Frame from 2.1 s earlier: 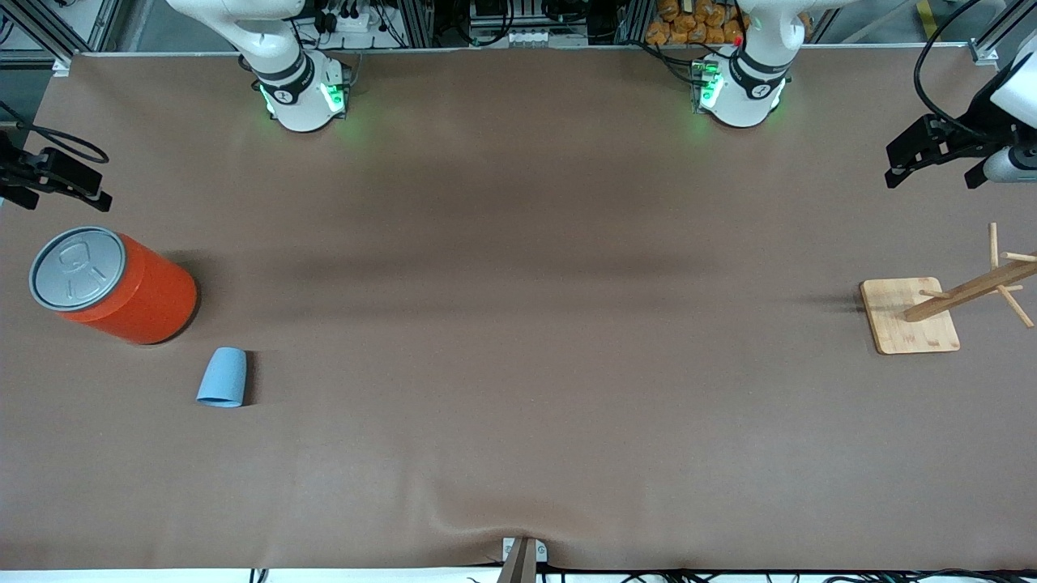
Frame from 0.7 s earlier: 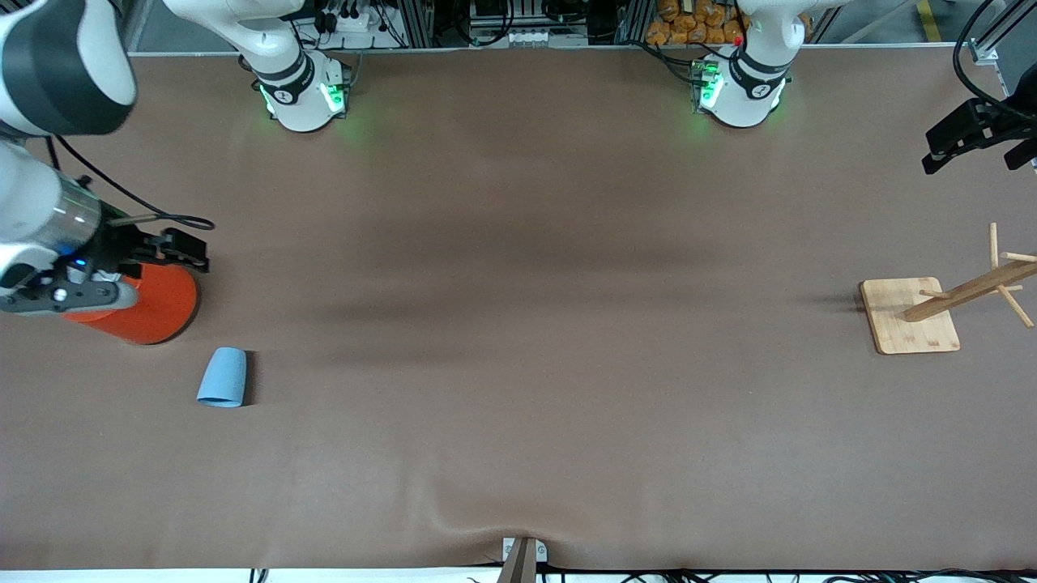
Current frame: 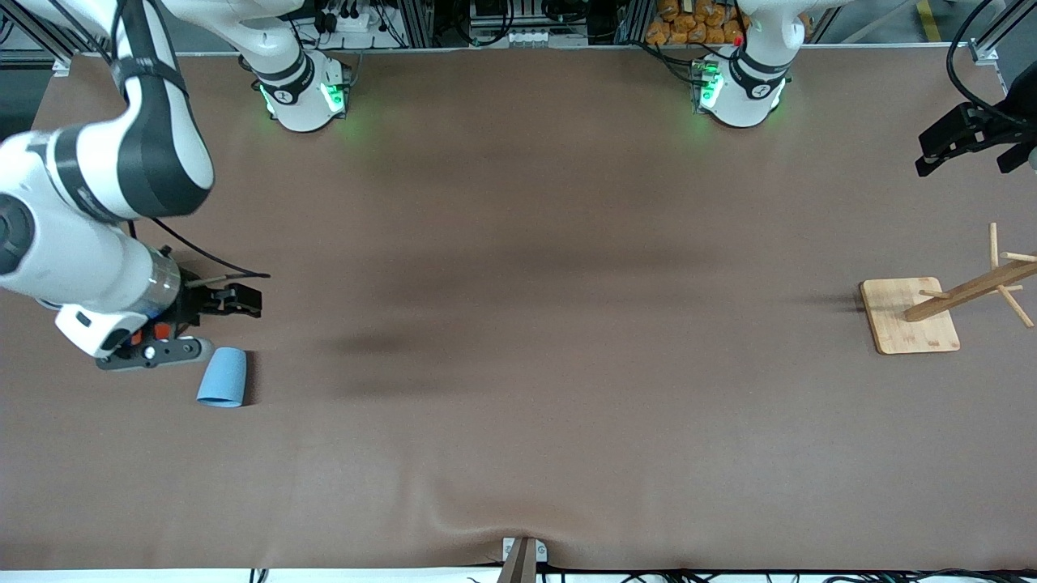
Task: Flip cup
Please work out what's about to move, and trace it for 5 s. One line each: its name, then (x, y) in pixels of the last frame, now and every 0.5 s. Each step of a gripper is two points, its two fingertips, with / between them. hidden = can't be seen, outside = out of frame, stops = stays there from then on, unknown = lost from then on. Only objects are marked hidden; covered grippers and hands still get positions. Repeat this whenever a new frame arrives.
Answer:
light blue cup: (224, 377) (224, 377) (224, 377) (224, 379) (224, 382) (296, 384) (456, 351) (506, 330) (506, 329) (507, 338) (506, 344)
robot's right gripper: (200, 319)/(256, 312) (197, 331)/(247, 329) (188, 352)/(233, 346) (200, 367)/(242, 360) (212, 379)/(246, 373) (279, 385)/(310, 367) (435, 360)/(455, 329) (495, 346)/(499, 315) (508, 344)/(509, 306) (443, 340)/(457, 294) (256, 326)/(298, 285)

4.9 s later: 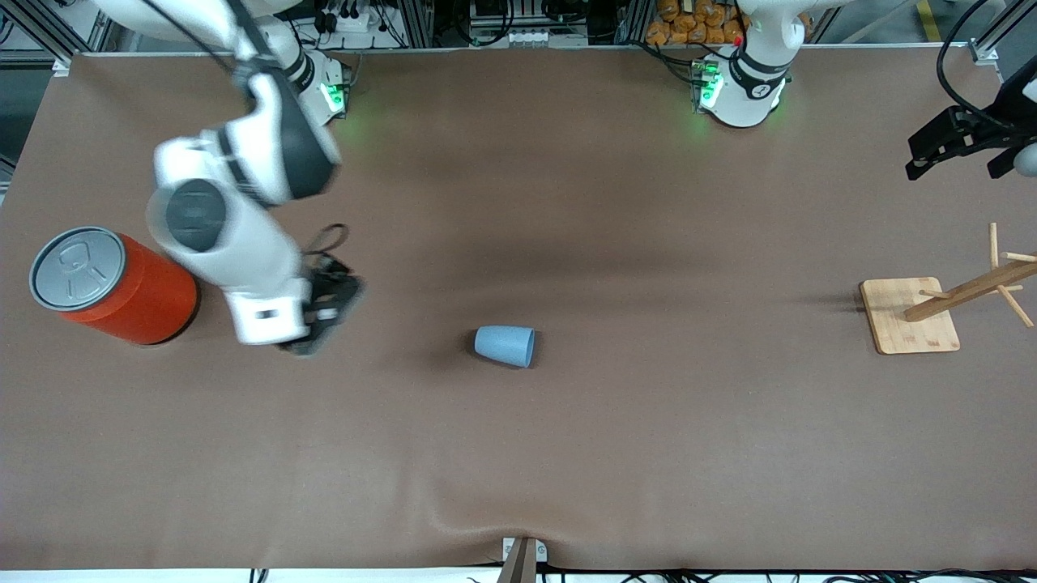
robot's left gripper: (911, 176)/(986, 173) (889, 184)/(961, 184) (827, 215)/(894, 223) (705, 282)/(752, 294) (592, 328)/(627, 331) (521, 329)/(549, 322) (522, 331)/(548, 322) (518, 328)/(539, 320) (513, 327)/(531, 321) (514, 328)/(521, 325) (519, 340)/(521, 339)
robot's right gripper: (310, 336)/(345, 292) (116, 278)/(173, 252) (96, 203)/(157, 201) (67, 201)/(132, 201) (54, 203)/(120, 199) (51, 208)/(118, 204) (63, 192)/(129, 187) (63, 191)/(130, 184) (69, 191)/(137, 183) stops

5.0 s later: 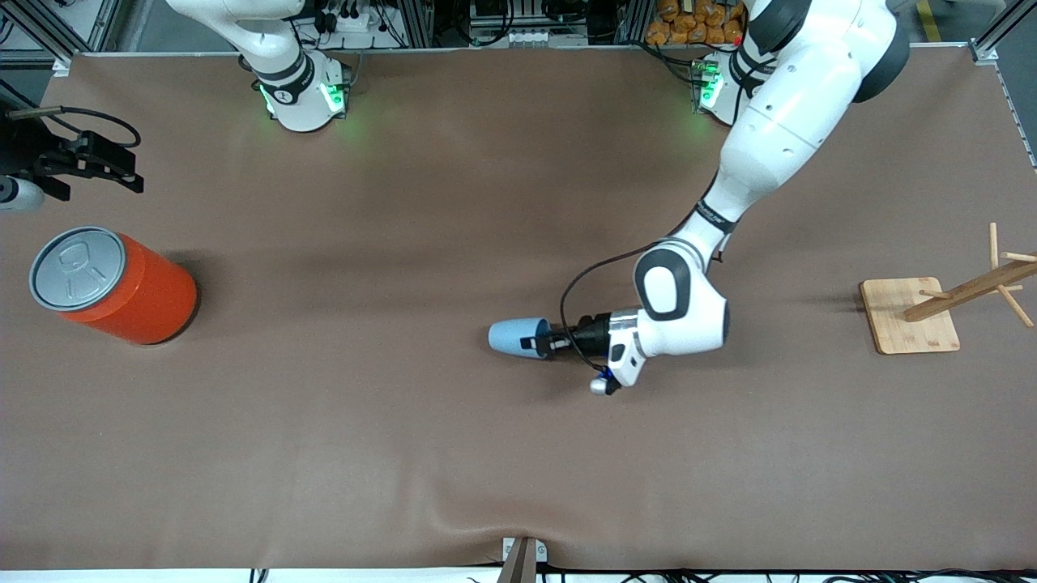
light blue cup: (518, 338) (593, 364) (676, 376) (761, 375) (822, 373) (834, 372) (824, 357) (804, 347) (792, 345) stops
robot's left gripper: (520, 342)/(522, 341) (587, 377)/(588, 376) (684, 384)/(686, 383) (752, 381)/(755, 380) (822, 376)/(825, 375) (826, 380)/(829, 379) (814, 356)/(817, 356) (792, 348)/(795, 347) (775, 345)/(793, 342) (807, 333)/(859, 324) (871, 283)/(939, 269)

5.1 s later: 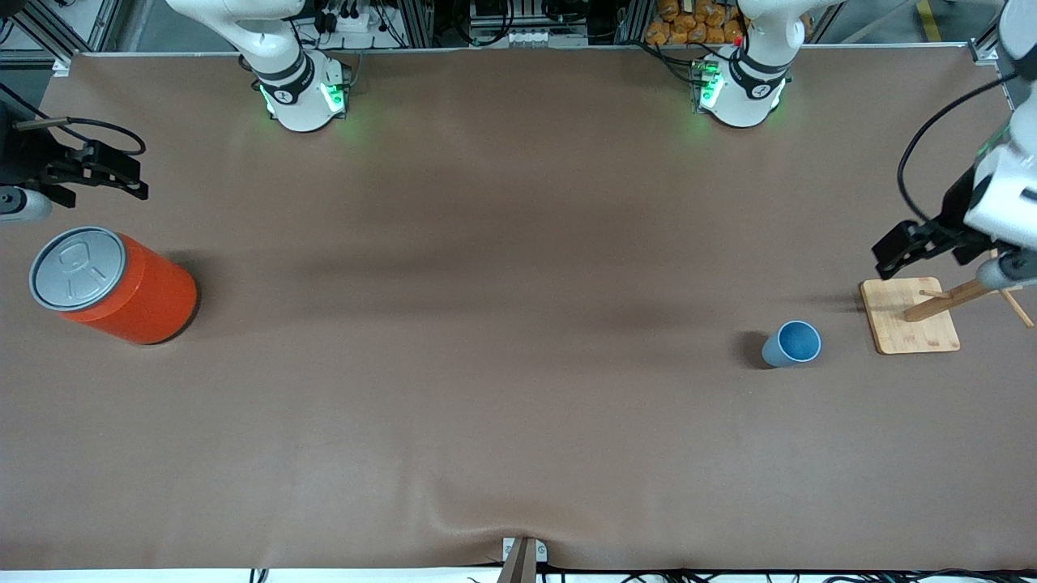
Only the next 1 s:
robot's left gripper: (883, 274)/(953, 260) (916, 241)/(993, 224) (922, 203)/(995, 191)

